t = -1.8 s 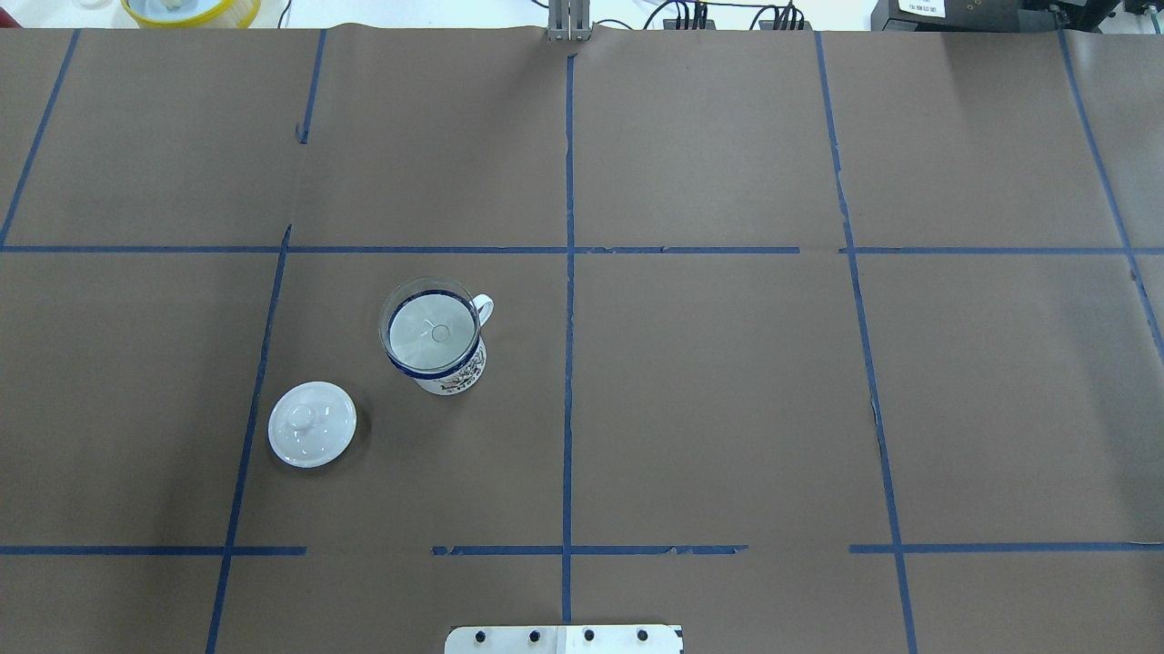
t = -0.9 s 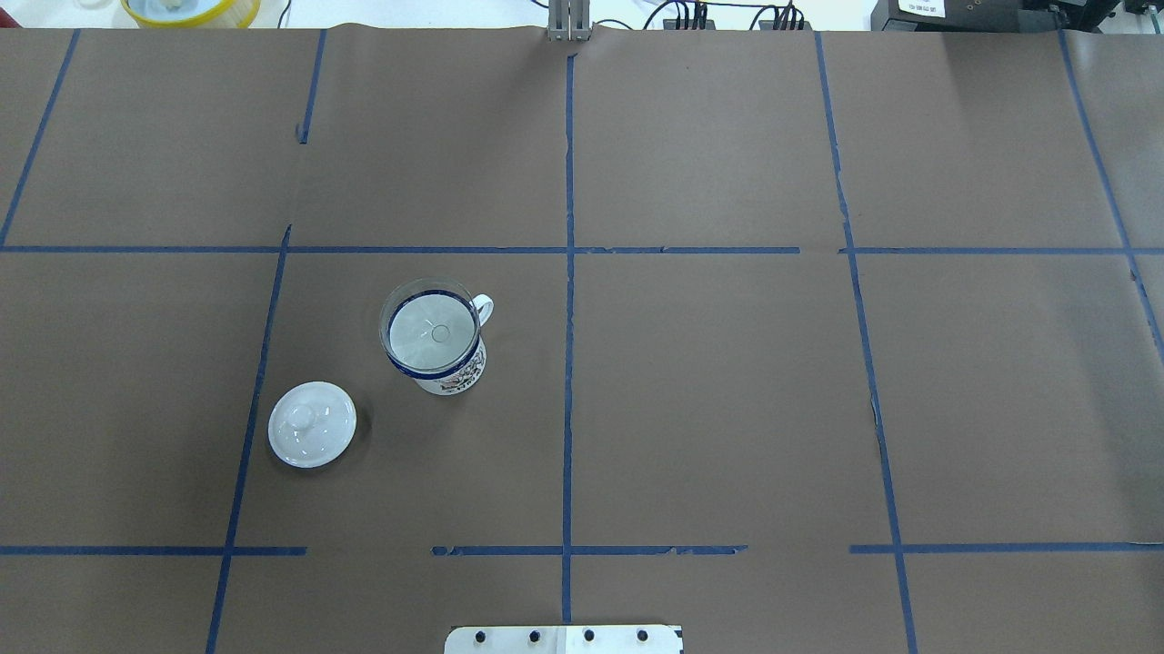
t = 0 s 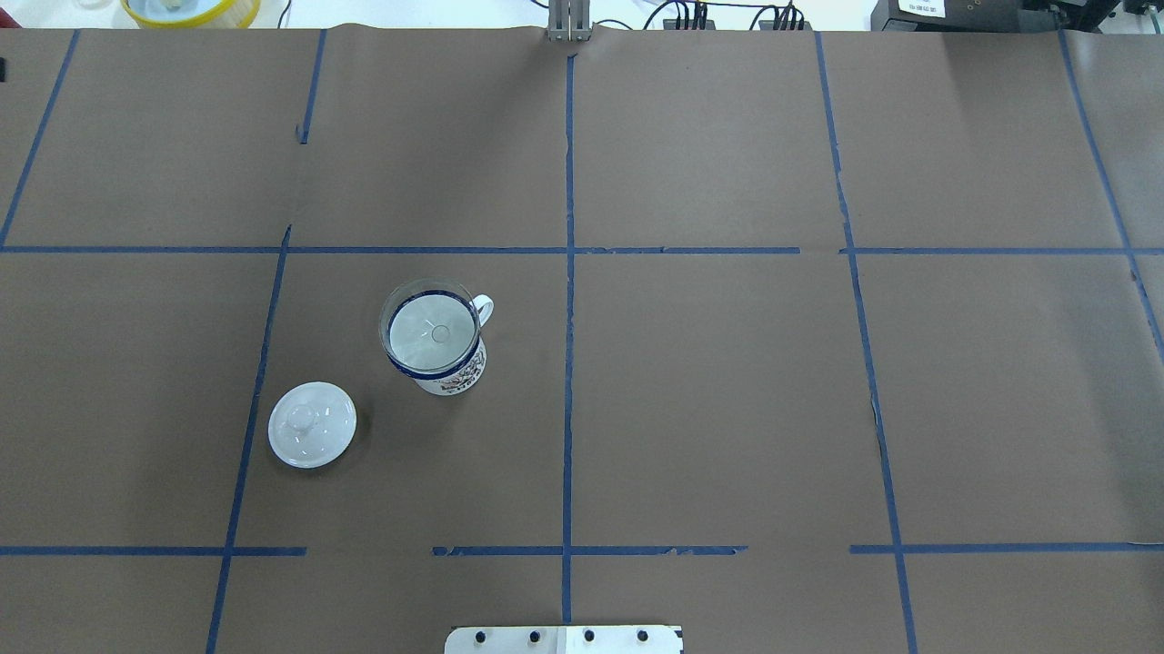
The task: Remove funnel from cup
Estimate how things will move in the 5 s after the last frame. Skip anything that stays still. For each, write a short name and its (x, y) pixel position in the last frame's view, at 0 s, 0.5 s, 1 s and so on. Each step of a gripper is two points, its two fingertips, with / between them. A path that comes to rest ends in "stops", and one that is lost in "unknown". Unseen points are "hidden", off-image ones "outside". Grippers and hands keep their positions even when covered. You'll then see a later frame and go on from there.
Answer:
clear glass funnel: (431, 327) (431, 327) (431, 327) (431, 327) (431, 327) (431, 327) (415, 308) (397, 281) (377, 227) (358, 174) (341, 126)
black robot gripper: outside outside outside (431, 296)/(427, 273) (438, 302)/(439, 284) (447, 308)/(453, 297) (432, 288)/(438, 278) (414, 259)/(417, 250) (388, 208)/(387, 200) (362, 157)/(358, 149) (339, 111)/(332, 104)

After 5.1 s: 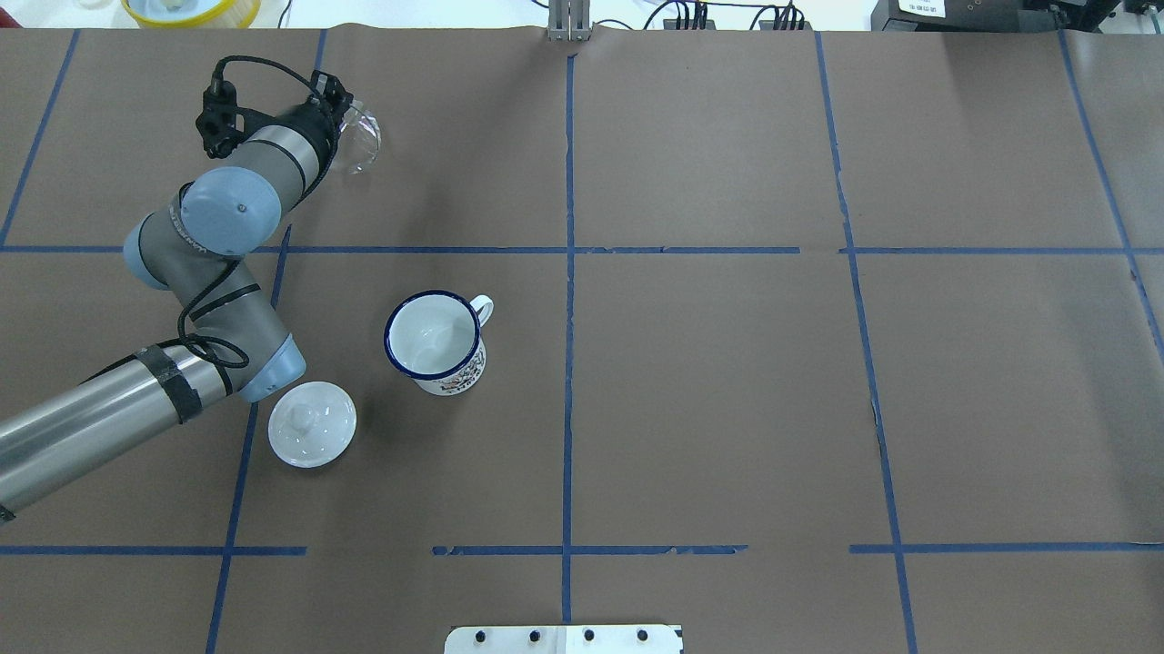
black robot gripper: (342, 120)/(335, 113) (342, 126)/(333, 115) (341, 128)/(331, 106) (269, 191)/(262, 166) (207, 276)/(199, 251) (242, 321)/(232, 299) (277, 366)/(265, 346) (306, 403)/(291, 385) stops

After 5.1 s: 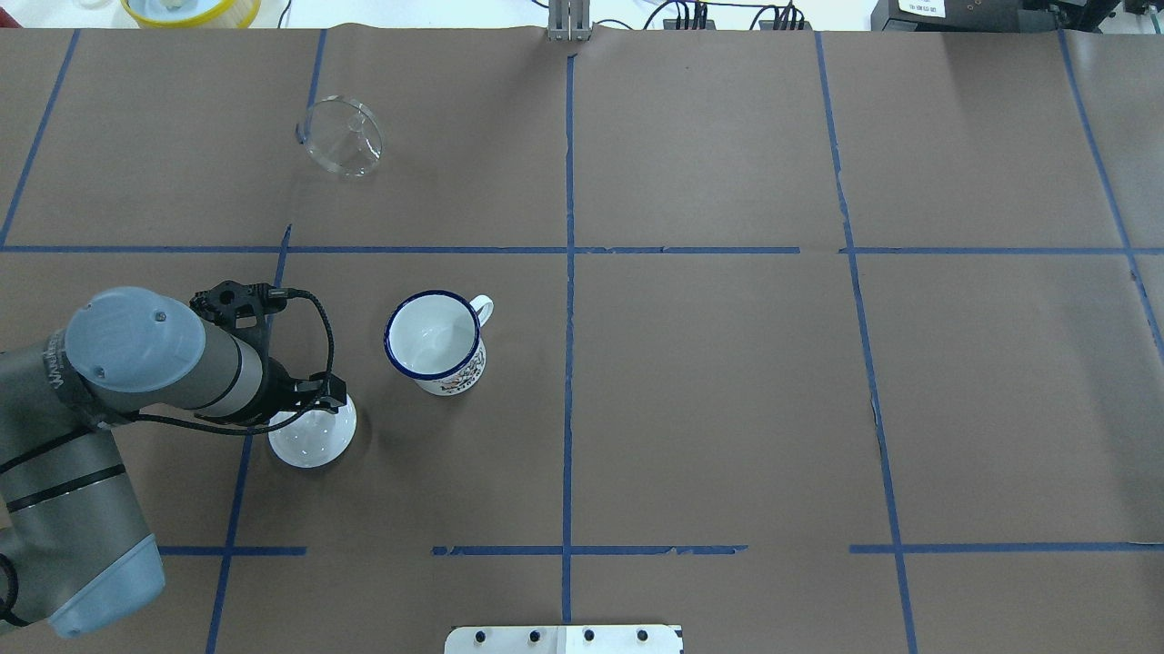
white lid with knob: (311, 423) (311, 423) (312, 423) (310, 420) (305, 415) (321, 374) (424, 343) (434, 325) (426, 320) stops
black robot gripper: (304, 411)/(287, 392) (305, 417)/(287, 400) (310, 421)/(293, 410) (308, 418)/(291, 409) (303, 413)/(285, 404) (318, 371)/(296, 365) (439, 335)/(401, 342) (448, 309)/(413, 318) (441, 307)/(406, 316) (438, 311)/(403, 320) (437, 316)/(402, 325)

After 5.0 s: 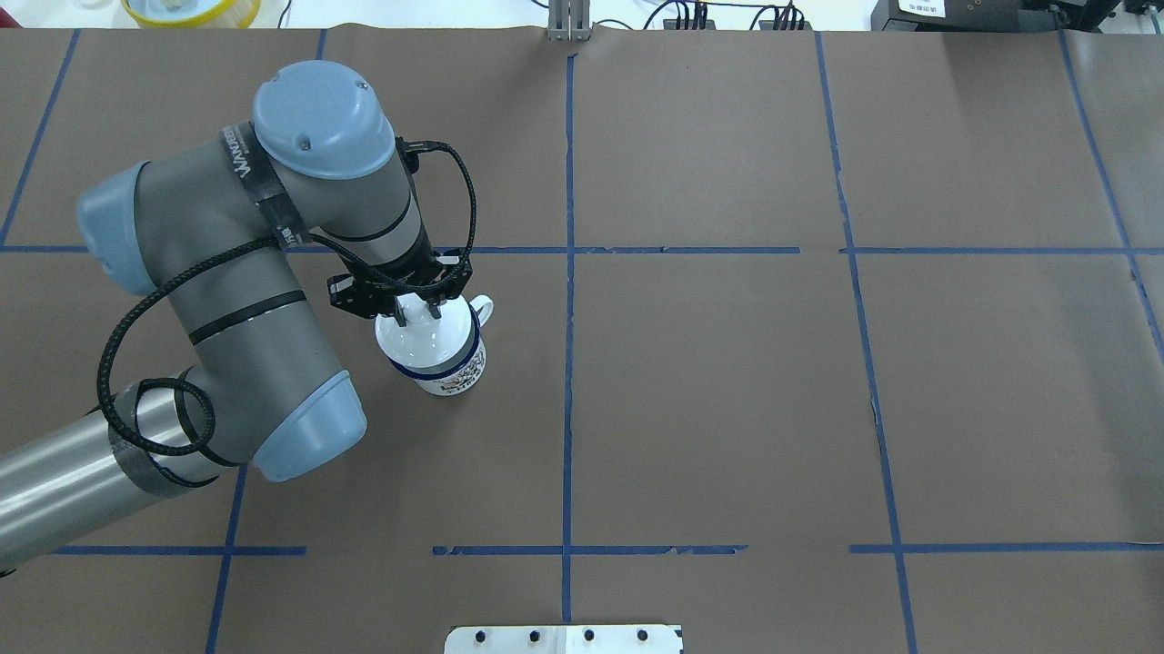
black robot gripper: (436, 316)/(402, 325) (438, 318)/(404, 327) (442, 318)/(407, 327) (439, 324)/(405, 333) (432, 324)/(398, 333) (333, 264)/(299, 273) (234, 204)/(201, 213) (182, 173)/(149, 182) outside outside outside

